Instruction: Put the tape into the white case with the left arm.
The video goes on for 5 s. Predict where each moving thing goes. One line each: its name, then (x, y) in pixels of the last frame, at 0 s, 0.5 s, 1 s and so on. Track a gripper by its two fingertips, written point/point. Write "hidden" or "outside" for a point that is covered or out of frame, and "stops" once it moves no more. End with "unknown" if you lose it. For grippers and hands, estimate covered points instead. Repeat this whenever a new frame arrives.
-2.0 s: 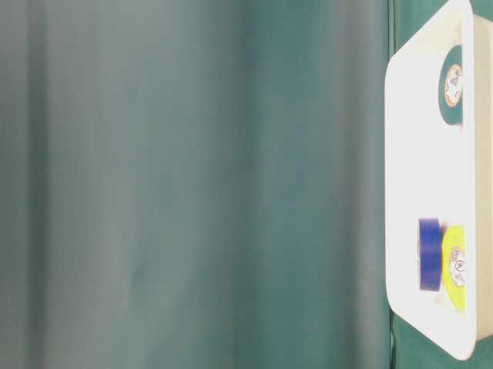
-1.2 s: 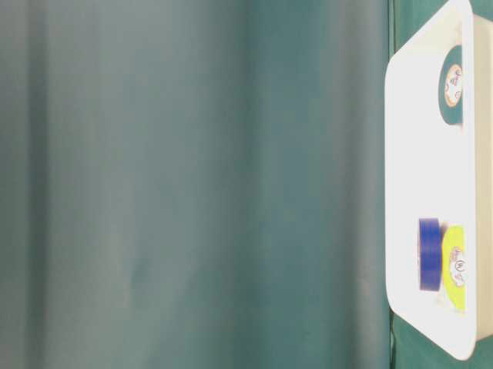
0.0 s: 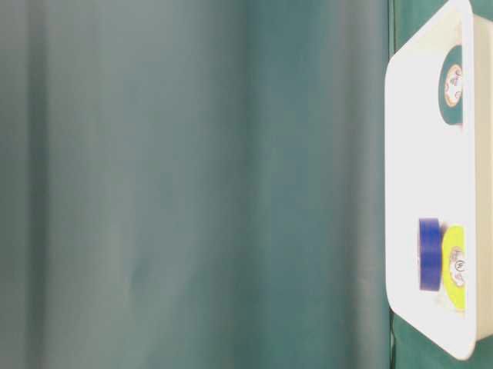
red tape roll: hidden (471, 340) (422, 240) (417, 185) (420, 179) (456, 173) (456, 167) stops
robot's left gripper: outside (457, 342)/(468, 350) (399, 234)/(408, 233) (395, 184)/(404, 181) (399, 179)/(408, 175) (390, 183)/(418, 170) (392, 194)/(425, 181) (349, 207)/(378, 202) (347, 279)/(381, 303) (342, 364)/outside outside

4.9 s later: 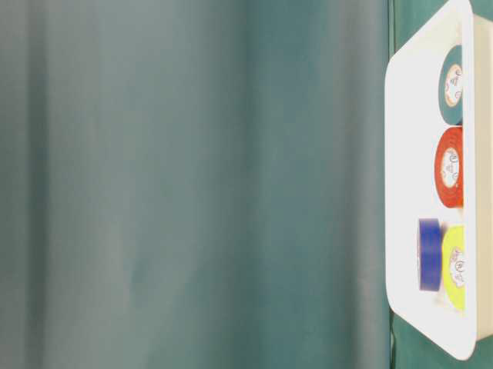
robot's left gripper: outside outside outside (388, 287)/(443, 339) (436, 173)/(488, 177) outside outside outside outside outside (443, 75)/(455, 67)

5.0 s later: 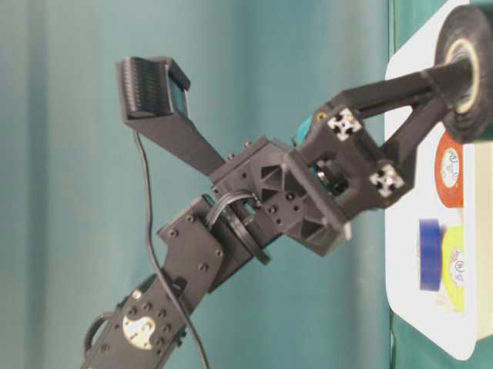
black tape roll: (478, 74) (406, 123) (386, 162) (384, 179) (402, 178) (429, 179) stops
robot's left gripper: (443, 75)/(455, 67) (384, 125)/(390, 118) (367, 175)/(372, 168) (366, 184)/(371, 177) (366, 192)/(383, 168) (358, 195)/(376, 169) (338, 204)/(358, 190) (323, 267)/(344, 281) (307, 340)/outside outside outside

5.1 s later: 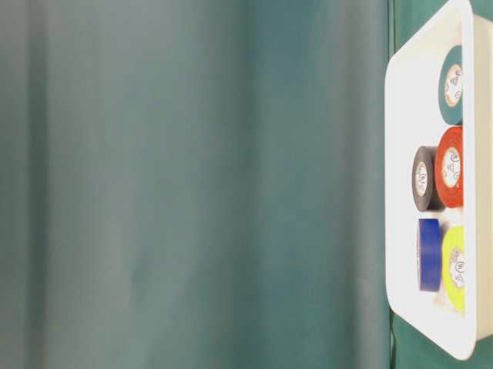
robot's left gripper: outside outside (396, 367)/outside (463, 325)/outside outside outside outside outside outside outside (422, 201)/(433, 199)

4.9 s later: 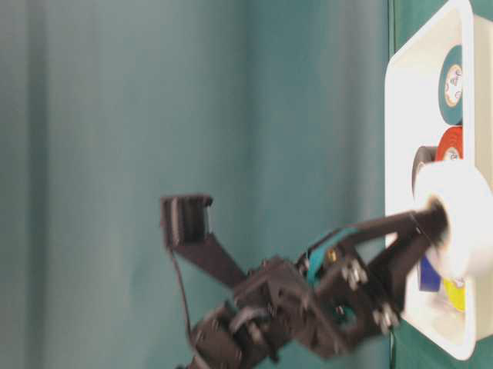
white tape roll: (457, 220) (418, 144) (400, 109) (409, 105) (428, 101) stops
robot's left gripper: (429, 212)/(441, 212) (395, 144)/(405, 139) (378, 114)/(387, 107) (373, 115)/(386, 102) (358, 132)/(385, 107) (324, 150)/(348, 130) (312, 175)/(340, 174) (335, 228)/(371, 255) (335, 251)/(371, 288) (333, 310)/(368, 363) (355, 346)/outside

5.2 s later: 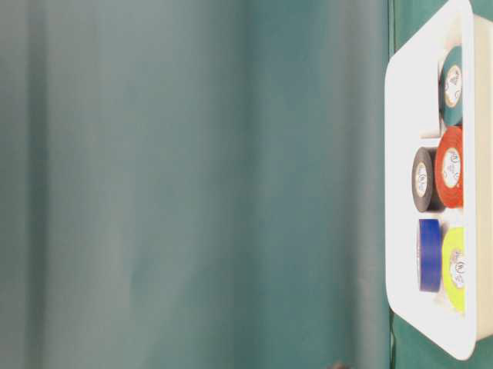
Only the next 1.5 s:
robot's left gripper: (341, 366)/outside outside outside outside

